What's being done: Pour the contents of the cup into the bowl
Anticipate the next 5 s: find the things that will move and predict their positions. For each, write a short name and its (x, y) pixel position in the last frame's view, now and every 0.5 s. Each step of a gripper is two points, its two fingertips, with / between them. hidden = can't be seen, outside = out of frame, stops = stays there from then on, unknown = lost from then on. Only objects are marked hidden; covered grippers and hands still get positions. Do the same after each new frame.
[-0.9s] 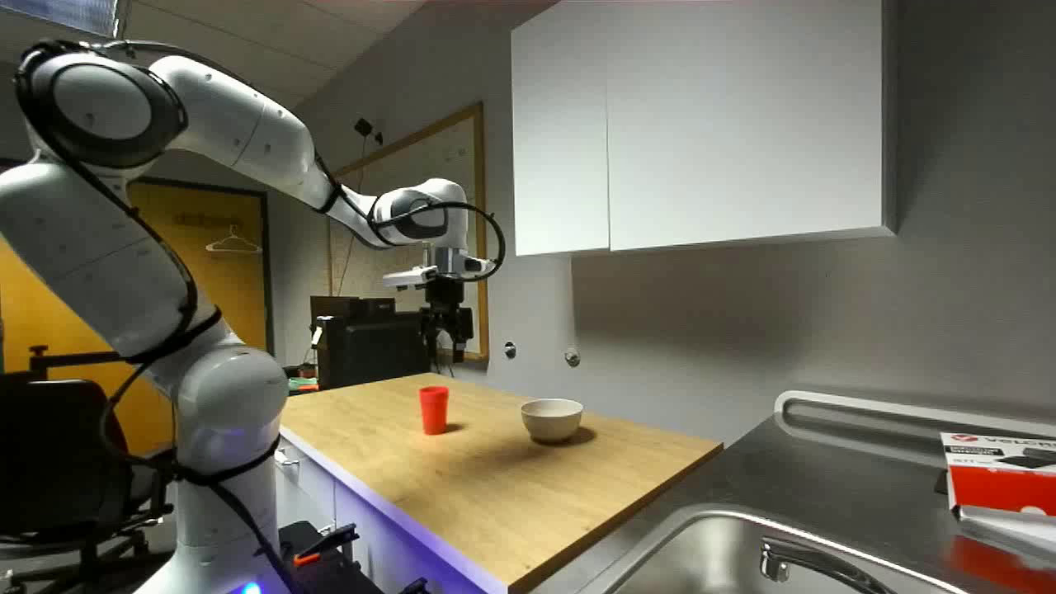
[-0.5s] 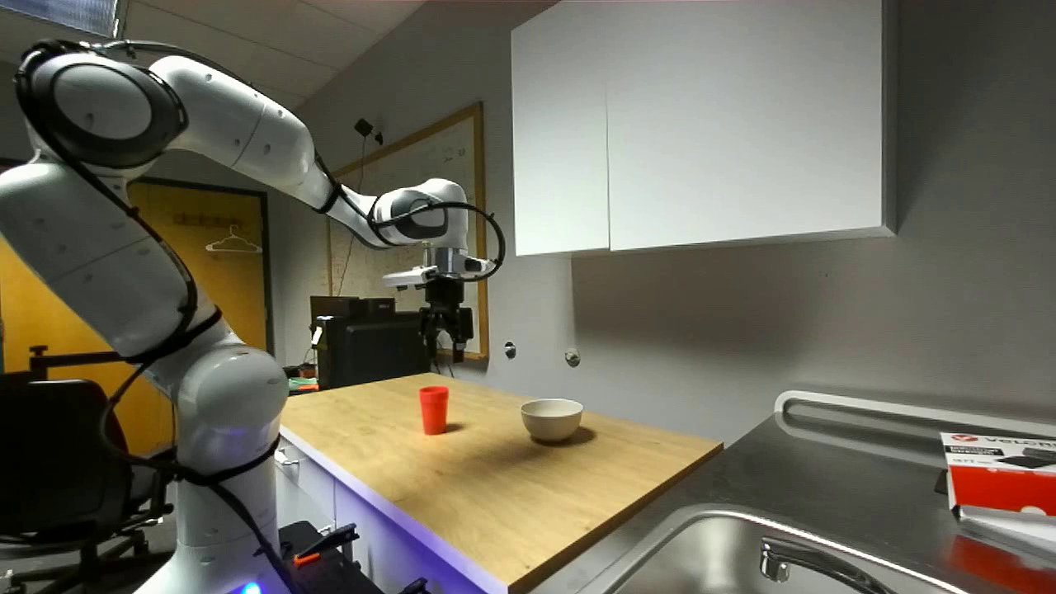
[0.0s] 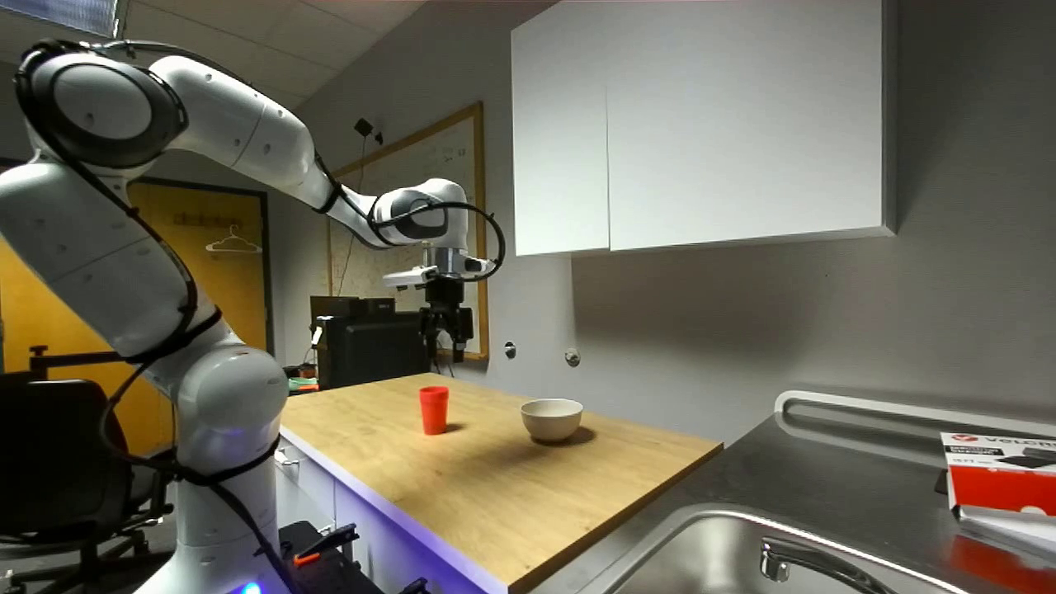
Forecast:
red plastic cup: (434, 409) (434, 409) (434, 409) (434, 409) (434, 409) (435, 409) (436, 409) (443, 401) (476, 370) (513, 351) (521, 356)
gripper: (458, 361)/(432, 358) (460, 365)/(434, 362) (447, 374)/(418, 375) (430, 372)/(399, 378) (428, 383)/(396, 388) (434, 392)/(403, 394) (431, 408)/(418, 408) (429, 399)/(427, 399) (465, 364)/(463, 364) (505, 344)/(503, 344) (513, 349)/(511, 348)

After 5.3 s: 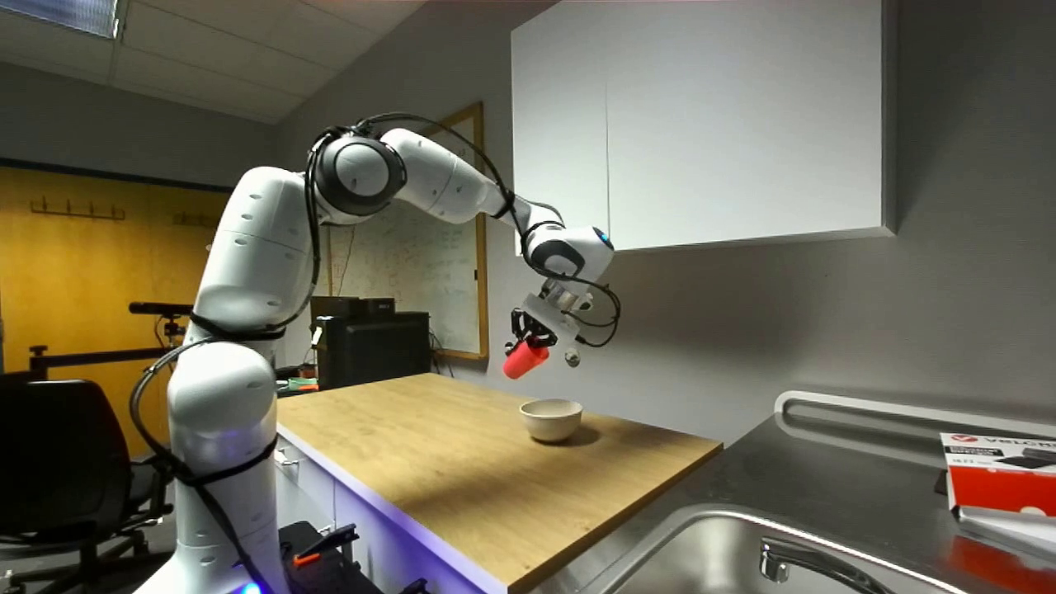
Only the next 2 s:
red plastic cup: (525, 358) (529, 357) (532, 356) (537, 347) (542, 341)
gripper: (515, 351)/(513, 350) (523, 349)/(522, 347) (529, 349)/(528, 347) (536, 338)/(536, 336) (541, 331)/(541, 329)

